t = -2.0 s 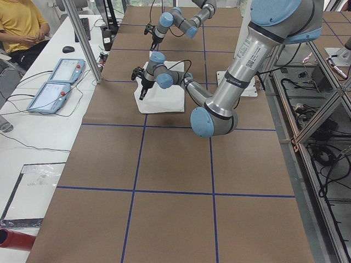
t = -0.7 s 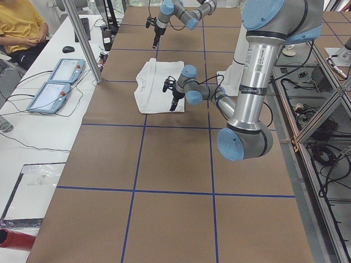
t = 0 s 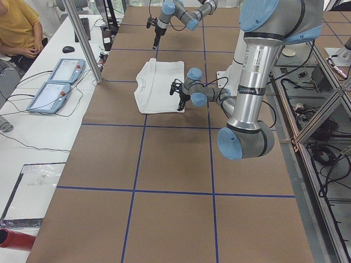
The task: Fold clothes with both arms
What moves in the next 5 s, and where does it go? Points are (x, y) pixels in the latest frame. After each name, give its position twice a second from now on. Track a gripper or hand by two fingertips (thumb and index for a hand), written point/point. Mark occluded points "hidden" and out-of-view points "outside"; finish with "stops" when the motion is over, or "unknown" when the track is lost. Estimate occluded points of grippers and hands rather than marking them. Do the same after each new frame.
white garment: (161, 88) (161, 88) (153, 94) (144, 100) (138, 105) (137, 106) (137, 106) (137, 106) (137, 106) (137, 106) (147, 98)
hand on the left: (34, 51)/(37, 54) (37, 55)/(40, 58) (37, 56)/(40, 59) (37, 57)/(40, 60) (37, 57)/(39, 60) (36, 53)/(39, 56) (29, 51)/(32, 54) (31, 52)/(34, 55) (37, 47)/(41, 50) (44, 39)/(48, 42) (45, 35)/(49, 38)
hand on the right: (36, 48)/(36, 53) (39, 51)/(40, 56) (39, 51)/(41, 55) (39, 51)/(41, 55) (39, 50)/(41, 54) (37, 50)/(41, 53) (31, 47)/(34, 51) (31, 48)/(34, 52) (36, 42)/(39, 46) (42, 33)/(45, 37) (45, 30)/(48, 34)
robot's left gripper: (179, 111)/(180, 105) (178, 108)/(178, 108) (158, 118)/(158, 118) (119, 125)/(119, 125) (102, 116)/(104, 115) (105, 117)/(113, 109) stops
robot's right gripper: (154, 49)/(156, 42) (154, 50)/(156, 42) (154, 50)/(156, 43) (155, 51)/(157, 43) (155, 54)/(157, 47) (152, 70)/(157, 65) (156, 84)/(160, 79) (160, 88)/(163, 83) (160, 88)/(162, 84) (160, 85)/(161, 85) (161, 74)/(161, 74)

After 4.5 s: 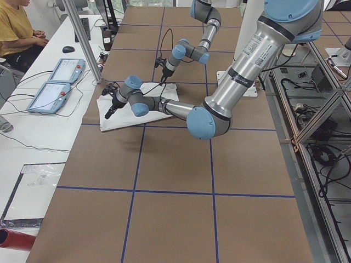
white garment: (137, 106) (147, 98) (157, 89) (162, 85) stops
hand on the left: (44, 39)/(48, 42) (45, 35)/(49, 38) (46, 31)/(50, 34) (46, 29)/(50, 32) (45, 31)/(49, 34) (43, 32)/(47, 35) stops
hand on the right: (42, 33)/(44, 37) (45, 30)/(48, 34) (48, 27)/(51, 31) (49, 26)/(52, 30) (48, 27)/(51, 31) (47, 29)/(50, 32) stops
robot's right gripper: (161, 85)/(161, 85) (161, 74)/(161, 74) (177, 69)/(177, 68) (187, 70)/(187, 69) (179, 70)/(180, 63) (166, 77)/(168, 68) (164, 79)/(166, 70) (165, 80)/(167, 70) (166, 79)/(167, 69) (167, 78)/(168, 67) (168, 73)/(168, 62)

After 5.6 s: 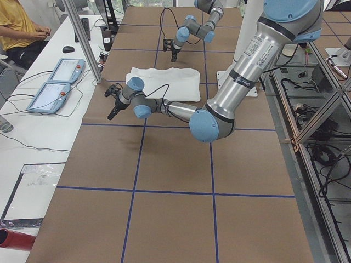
robot's right gripper: (172, 62)/(172, 51) (176, 72)/(175, 62) (189, 81)/(186, 73) (191, 78)/(189, 74) (190, 76)/(190, 76) (192, 79)/(190, 75) (192, 79)/(190, 74) (191, 77)/(191, 77) (192, 75)/(192, 75) (193, 68)/(193, 68) (193, 66)/(193, 66)

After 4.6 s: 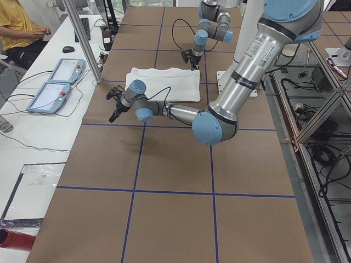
hand on the left: (43, 31)/(47, 34) (42, 32)/(46, 35) (41, 32)/(45, 35) (41, 33)/(45, 36) (42, 33)/(45, 36) (42, 33)/(45, 36) (42, 33)/(45, 36) (42, 34)/(45, 36) (41, 35)/(44, 38) (40, 37)/(43, 40) (39, 41)/(42, 44)
hand on the right: (47, 28)/(50, 32) (47, 28)/(49, 32) (46, 28)/(49, 32) (46, 29)/(49, 33) (46, 30)/(48, 34) (46, 30)/(48, 35) (46, 30)/(48, 35) (46, 30)/(49, 35) (46, 32)/(48, 36) (44, 34)/(46, 38) (42, 37)/(44, 42)
robot's left gripper: (111, 121)/(118, 112) (112, 121)/(119, 112) (117, 115)/(125, 106) (146, 105)/(152, 93) (183, 99)/(185, 88) (193, 102)/(194, 92) (193, 102)/(193, 95) (193, 101)/(193, 96) (193, 97)/(193, 97) stops
robot's right gripper: (193, 68)/(193, 68) (193, 66)/(193, 65) (186, 65)/(184, 58) (185, 58)/(183, 52) (183, 56)/(183, 50) (183, 56)/(183, 50) (183, 56)/(183, 51) (183, 56)/(183, 51) (186, 60)/(189, 56) (194, 68)/(199, 66) (195, 72)/(201, 69)

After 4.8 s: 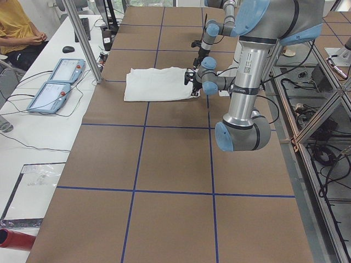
white garment: (162, 84) (162, 84) (162, 84) (162, 84) (161, 83) (162, 83) (167, 82) (172, 82) (171, 83) (168, 83) (166, 84)
hand on the left: (39, 38)/(43, 41) (38, 45)/(42, 48) (37, 53)/(40, 56) (36, 60)/(39, 63) (36, 59)/(39, 62) (36, 57)/(39, 60) (36, 52)/(40, 55) (37, 48)/(40, 51) (37, 46)/(41, 49) stops
hand on the right: (43, 35)/(44, 39) (42, 40)/(44, 44) (41, 45)/(43, 49) (41, 50)/(42, 54) (42, 48)/(44, 52) (43, 46)/(45, 49) (40, 43)/(43, 47) (38, 41)/(41, 45) stops
robot's left gripper: (192, 95)/(192, 95) (191, 95)/(191, 95) (191, 95)/(191, 95) (191, 95)/(191, 95) (192, 94)/(192, 94) (195, 83)/(195, 83) (204, 70)/(204, 70) (193, 71)/(193, 71) (172, 76)/(172, 76) (154, 85)/(154, 85) (145, 88)/(147, 84)
robot's right gripper: (195, 71)/(200, 68) (195, 74)/(201, 71) (194, 76)/(200, 73) (192, 76)/(197, 74) (193, 76)/(193, 75) (197, 65)/(197, 65) (206, 53)/(206, 53) (194, 55)/(194, 55) (178, 58)/(179, 58) (166, 66)/(166, 66) (161, 66)/(165, 63)

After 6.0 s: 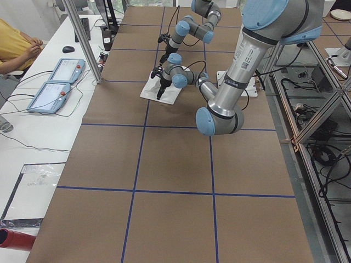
robot's left gripper: (156, 99)/(160, 91) (136, 95)/(140, 87) (117, 95)/(124, 88) (114, 101)/(123, 93) (115, 102)/(123, 94) (115, 105)/(124, 97) (115, 106)/(124, 98) stops
robot's right gripper: (161, 66)/(167, 60) (161, 66)/(168, 61) (162, 69)/(168, 64) (160, 78)/(167, 72) (157, 77)/(162, 72) (140, 63)/(144, 59) (145, 68)/(148, 64) (152, 73)/(156, 69) (154, 73)/(158, 70) (156, 73)/(160, 69) (159, 76)/(163, 72)

